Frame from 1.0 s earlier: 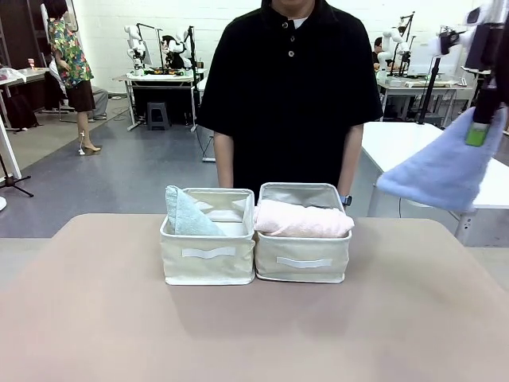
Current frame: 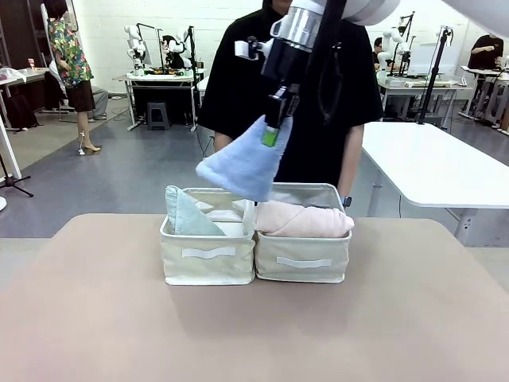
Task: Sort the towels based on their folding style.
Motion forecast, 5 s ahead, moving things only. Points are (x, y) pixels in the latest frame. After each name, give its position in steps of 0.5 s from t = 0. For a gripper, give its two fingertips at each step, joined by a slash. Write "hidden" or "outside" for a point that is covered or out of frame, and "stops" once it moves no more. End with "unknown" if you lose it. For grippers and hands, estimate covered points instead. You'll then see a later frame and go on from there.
blue triangular folded towel: (250, 164) (246, 165) (244, 166) (231, 155) (224, 165) (226, 183) (228, 197) (229, 206) (228, 211) stops
robot's right gripper: (267, 143)/(264, 144) (263, 145)/(259, 146) (263, 145)/(260, 146) (250, 135)/(248, 137) (244, 144)/(245, 147) (244, 162)/(244, 165) (246, 177)/(247, 180) (246, 195)/(247, 198) (239, 201)/(239, 203) (236, 196)/(238, 208) (234, 195)/(235, 205)

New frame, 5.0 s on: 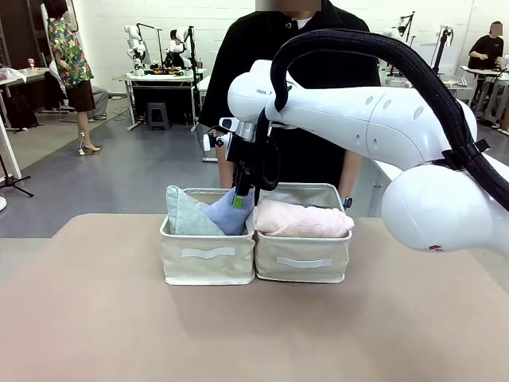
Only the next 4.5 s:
robot's right gripper: (234, 195)/(235, 205) (235, 191)/(236, 205) (233, 161)/(231, 174) (331, 113)/(314, 122) (460, 136)/(440, 147) (442, 142)/(428, 151) (456, 133)/(442, 143) (470, 124)/(479, 134) outside outside

